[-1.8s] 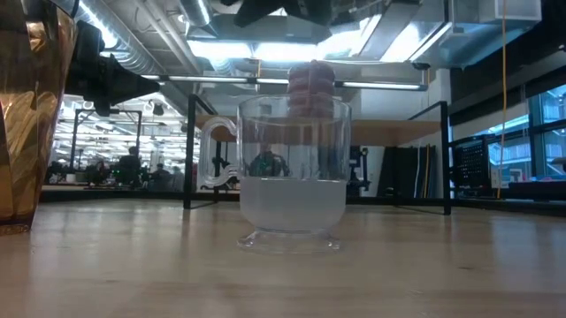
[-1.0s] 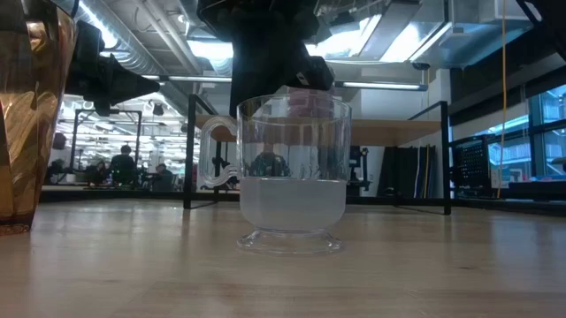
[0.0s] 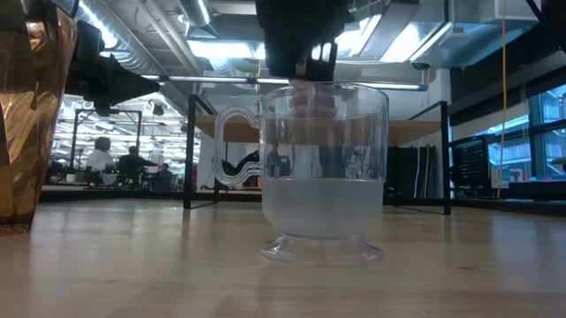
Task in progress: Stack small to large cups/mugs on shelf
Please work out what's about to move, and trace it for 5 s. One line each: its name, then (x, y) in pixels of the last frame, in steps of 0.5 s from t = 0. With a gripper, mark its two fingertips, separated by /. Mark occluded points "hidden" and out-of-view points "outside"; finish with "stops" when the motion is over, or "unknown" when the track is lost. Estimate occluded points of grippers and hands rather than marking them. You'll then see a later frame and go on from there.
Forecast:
robot's right gripper: (273, 60)/(273, 62) outside outside/(238, 38) (309, 55)/(309, 58) (331, 35)/(329, 80) (363, 63)/(349, 90) (294, 32)/(302, 68) (311, 98)/(337, 113) (323, 87)/(330, 107) (311, 111)/(314, 125) (326, 145)/(323, 154)

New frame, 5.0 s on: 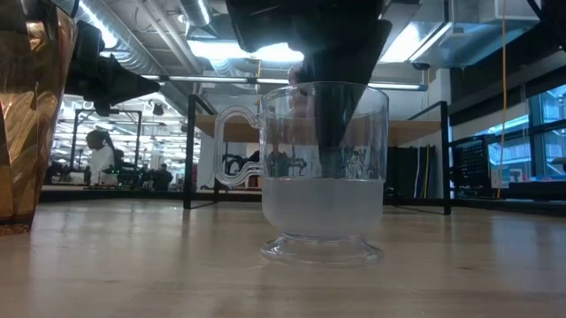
clear glass mug: (314, 172) (346, 172) (399, 170) (458, 166) (476, 165) (473, 165) (473, 165) (473, 165) (473, 165) (478, 165) (485, 165)
robot's right gripper: (326, 145)/(323, 154) (321, 150)/(319, 151) (323, 146)/(319, 146) (364, 132)/(355, 132) (391, 135)/(348, 129) (340, 1)/(301, 10) (390, 49)/(400, 63) outside (485, 7)/(558, 13) (536, 96)/outside (529, 122)/outside

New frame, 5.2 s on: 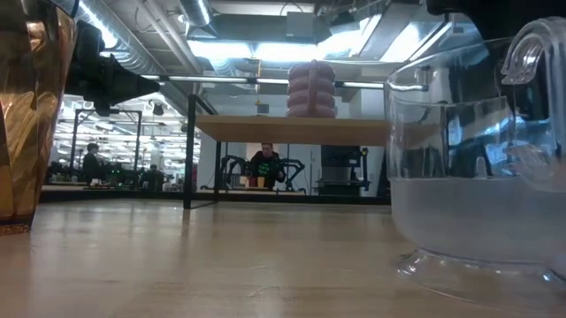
clear glass mug: (488, 165) (445, 118) (402, 72) (359, 25) (349, 26) (350, 48) (412, 49) (414, 59) (397, 66) (380, 76) (378, 95)
robot's right gripper: (539, 123)/outside (544, 154)/(550, 154) (499, 97)/(500, 97) (395, 19)/(396, 19) (369, 25)/(369, 25) (364, 48)/(365, 49) (413, 40)/(413, 40) (421, 49)/(421, 49) (411, 75)/(412, 75) (401, 78)/(401, 78) (384, 99)/(384, 100)

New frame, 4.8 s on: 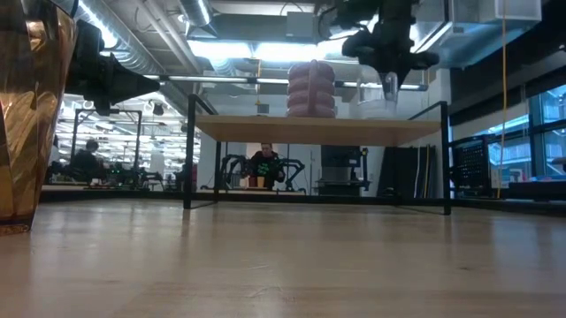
robot's left gripper: (158, 86)/(158, 86) (158, 86)/(158, 86) (158, 86)/(158, 86) (158, 86)/(158, 86) (158, 86)/(158, 86) (158, 86)/(158, 86) (158, 86)/(158, 86) (158, 86)/(158, 86) (158, 86)/(158, 86) (154, 49)/(154, 49) outside
robot's right gripper: (386, 100)/(387, 100) (378, 87)/(378, 87) (384, 97)/(385, 97) (382, 97)/(387, 97) (380, 94)/(388, 96) (353, 45)/(361, 50) (326, 22)/(326, 22) outside outside outside outside

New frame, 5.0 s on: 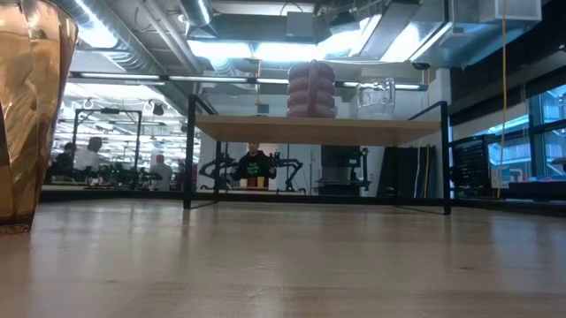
robot's left gripper: outside outside outside outside outside outside outside outside outside (1, 24)/outside (8, 27)/outside
robot's right gripper: outside outside outside outside outside (520, 53)/(514, 56) stops

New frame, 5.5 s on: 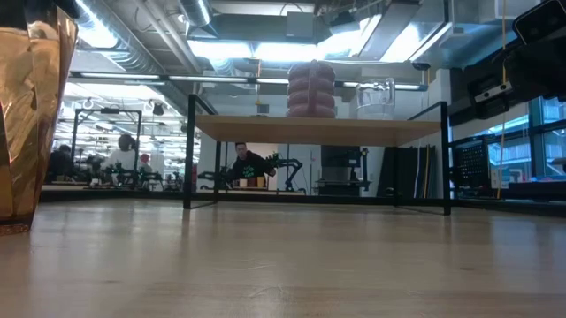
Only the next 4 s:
tall amber faceted tumbler: (27, 110) (27, 110) (27, 110) (27, 110) (32, 103) (191, 12) (222, 49) (235, 52) (248, 55)
robot's left gripper: (22, 47)/(2, 29) (32, 64)/(12, 50) outside (19, 57)/(5, 47) (45, 53)/(44, 52) outside (211, 27)/(211, 27) (233, 33)/(233, 33) (235, 38)/(235, 38)

